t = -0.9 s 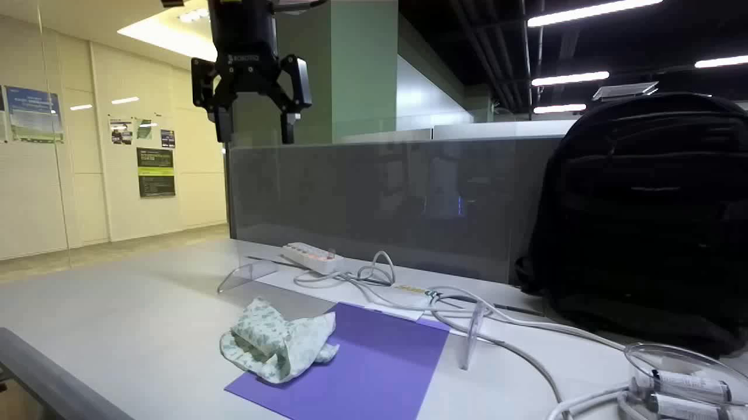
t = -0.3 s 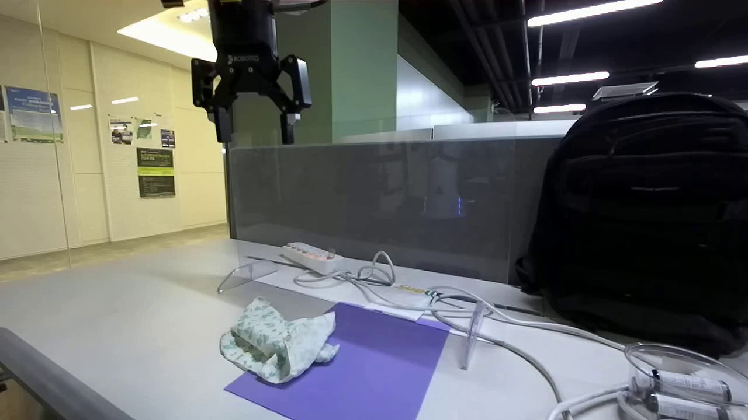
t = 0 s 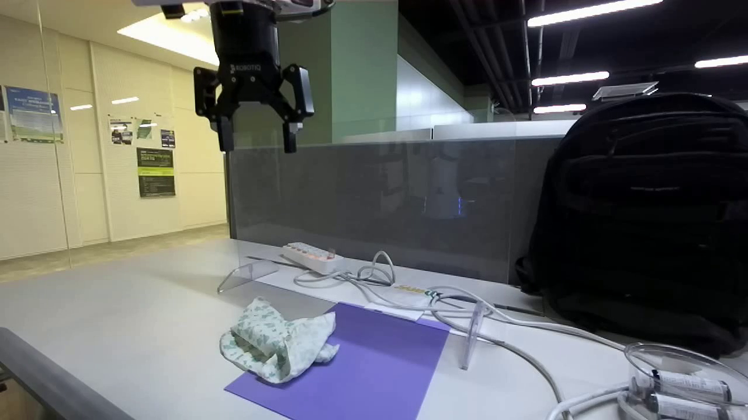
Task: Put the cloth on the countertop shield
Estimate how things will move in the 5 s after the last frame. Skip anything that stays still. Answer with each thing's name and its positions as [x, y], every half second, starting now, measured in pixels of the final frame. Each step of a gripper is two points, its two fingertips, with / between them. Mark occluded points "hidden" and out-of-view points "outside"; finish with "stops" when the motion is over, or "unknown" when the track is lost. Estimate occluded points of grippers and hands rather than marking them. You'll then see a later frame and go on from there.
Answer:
green patterned white cloth: [278, 342] [278, 342] [278, 342] [278, 342] [278, 343] [278, 345] [279, 342] [287, 335] [326, 282] [322, 279] [305, 257]
gripper: [289, 152]/[231, 151] [319, 244]/[263, 239] [338, 299]/[285, 286] [339, 303]/[286, 292] [316, 314]/[268, 304] [319, 353]/[278, 345] [314, 354]/[298, 350] [314, 331]/[312, 331] [338, 237]/[336, 237] [327, 239]/[325, 239] [314, 207]/[313, 207]

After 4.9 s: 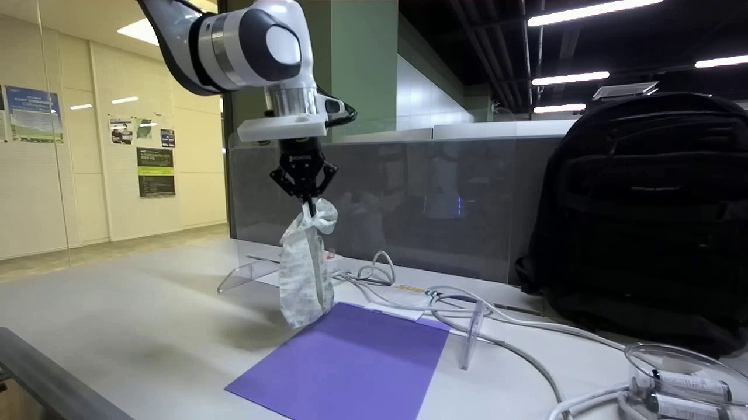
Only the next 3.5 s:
green patterned white cloth: [306, 267] [300, 191] [294, 115] [298, 116] [303, 128] [307, 119] [324, 149] [337, 152]
gripper: [312, 215]/[311, 215] [322, 126]/[321, 126] [304, 62]/[302, 63] [297, 57]/[295, 58] [320, 83]/[319, 84] [315, 71]/[314, 71] [346, 111]/[345, 111] [365, 124]/[364, 125]

